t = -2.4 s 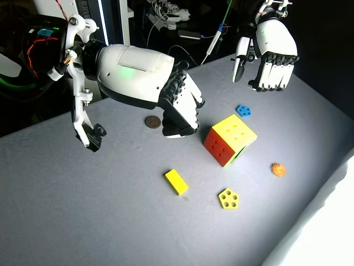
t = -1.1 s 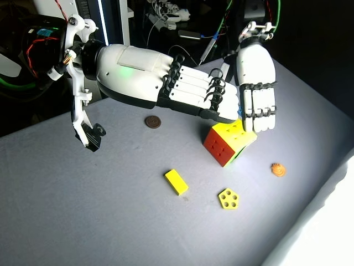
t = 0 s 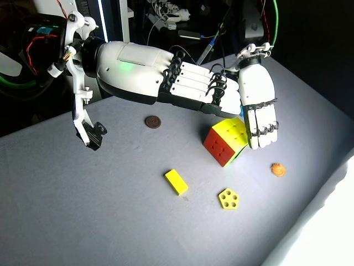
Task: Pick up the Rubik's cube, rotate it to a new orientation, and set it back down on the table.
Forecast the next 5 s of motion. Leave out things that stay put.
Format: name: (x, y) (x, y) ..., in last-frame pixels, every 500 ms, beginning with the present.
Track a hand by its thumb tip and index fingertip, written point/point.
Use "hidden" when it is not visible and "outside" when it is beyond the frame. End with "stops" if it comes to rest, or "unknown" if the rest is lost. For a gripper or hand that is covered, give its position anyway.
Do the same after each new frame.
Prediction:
Rubik's cube: (230, 140) (230, 140) (230, 140) (230, 140) (230, 140) (229, 137) (228, 130) (226, 123) (223, 119) (224, 119) (228, 119)
left robot hand: (181, 90)/(237, 89) (181, 87)/(238, 86) (182, 85)/(239, 83) (182, 82)/(240, 80) (181, 79)/(241, 76) (181, 77)/(240, 73) (180, 74)/(234, 70) (180, 81)/(224, 75) (183, 100)/(215, 91) (188, 106)/(214, 96) (189, 106)/(214, 97)
right robot hand: (218, 111)/(254, 147) (218, 119)/(255, 154) (218, 124)/(254, 158) (219, 125)/(256, 159) (219, 124)/(254, 156) (219, 121)/(248, 150) (219, 111)/(247, 144) (217, 102)/(245, 138) (215, 98)/(244, 135) (217, 96)/(246, 135) (218, 96)/(249, 134)

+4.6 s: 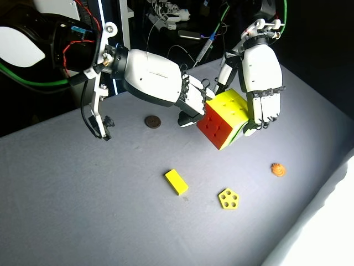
Rubik's cube: (225, 119) (228, 119) (228, 119) (228, 119) (228, 119) (229, 119) (230, 119) (231, 118) (233, 118) (235, 118) (238, 118)
left robot hand: (188, 106)/(214, 96) (189, 106)/(213, 97) (192, 104)/(217, 94) (193, 105)/(220, 95) (193, 108)/(219, 99) (193, 110)/(218, 101) (194, 111)/(218, 102) (192, 112)/(213, 104) (193, 114)/(213, 106) (196, 115)/(214, 109) (199, 118)/(217, 111)
right robot hand: (217, 96)/(246, 135) (218, 96)/(249, 134) (220, 96)/(250, 134) (220, 96)/(250, 134) (219, 96)/(250, 134) (219, 96)/(250, 134) (219, 98)/(251, 134) (219, 101)/(252, 134) (220, 103)/(255, 134) (222, 103)/(258, 134) (225, 105)/(261, 134)

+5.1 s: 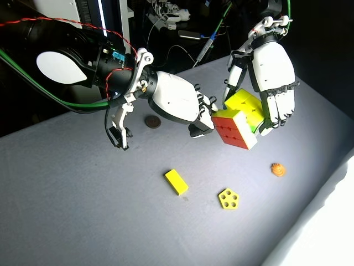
Rubik's cube: (238, 119) (241, 118) (240, 119) (239, 119) (239, 119) (238, 118) (231, 122) (223, 126) (216, 129) stops
left robot hand: (200, 119)/(218, 111) (204, 121)/(221, 114) (200, 124)/(218, 117) (199, 125)/(216, 119) (196, 126)/(213, 119) (189, 119)/(216, 114) (188, 113)/(222, 111) (188, 108)/(229, 107) (188, 105)/(233, 105) stops
right robot hand: (225, 105)/(262, 134) (227, 106)/(265, 134) (225, 105)/(263, 134) (224, 104)/(261, 135) (223, 104)/(261, 134) (223, 103)/(260, 134) (219, 105)/(252, 136) (215, 108)/(242, 139) (211, 110)/(234, 141) (209, 112)/(231, 142) (208, 113)/(230, 142)

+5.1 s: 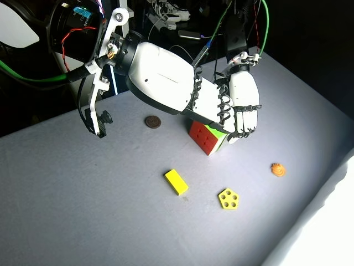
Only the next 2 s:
left robot hand: (188, 105)/(232, 106) (188, 105)/(232, 106) (187, 106)/(230, 107) (185, 107)/(227, 109) (180, 110)/(206, 111)
right robot hand: (208, 114)/(230, 142) (205, 112)/(239, 146) (205, 104)/(243, 142) (206, 94)/(246, 135) (213, 88)/(241, 113)

